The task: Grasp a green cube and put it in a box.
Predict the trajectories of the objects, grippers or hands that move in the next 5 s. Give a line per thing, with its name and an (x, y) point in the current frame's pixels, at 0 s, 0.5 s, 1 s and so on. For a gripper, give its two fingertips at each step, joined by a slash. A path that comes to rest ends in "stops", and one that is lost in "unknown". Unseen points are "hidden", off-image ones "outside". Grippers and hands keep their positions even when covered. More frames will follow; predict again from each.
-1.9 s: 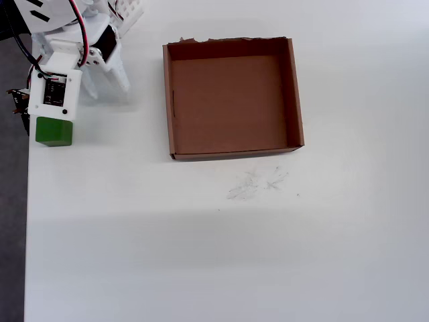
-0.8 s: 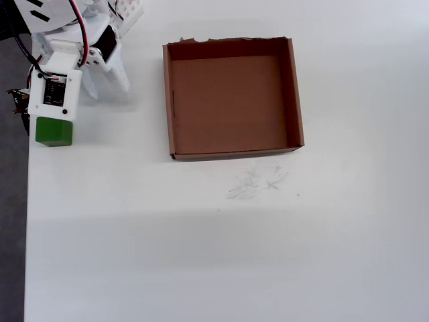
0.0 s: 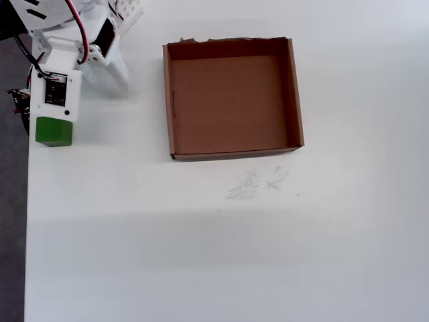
green cube: (54, 131) (54, 131) (54, 131) (54, 131) (54, 131) (56, 130) (59, 130) (67, 128) (82, 124) (130, 109) (188, 91)
gripper: (96, 89)/(107, 91) (51, 110)/(74, 111) (18, 137)/(43, 138) (34, 142)/(57, 142) (39, 148)/(61, 148) (50, 146)/(63, 145) (51, 145)/(59, 145) (54, 137)/(62, 137) (69, 139)/(77, 139) (114, 117)/(123, 115) (180, 103)/(189, 100)

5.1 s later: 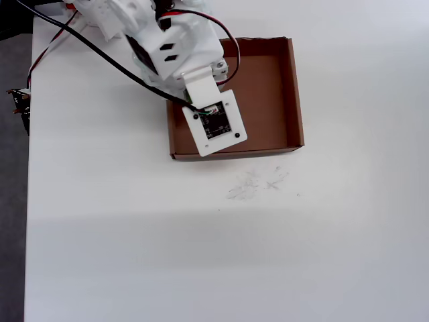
green cube: (200, 88) (209, 91) stops
gripper: (190, 102)/(199, 99) (204, 100)/(215, 96) (178, 113)/(195, 111) (108, 128)/(121, 129) (100, 102)/(109, 102) (102, 101)/(110, 101) (100, 93)/(108, 93) stops

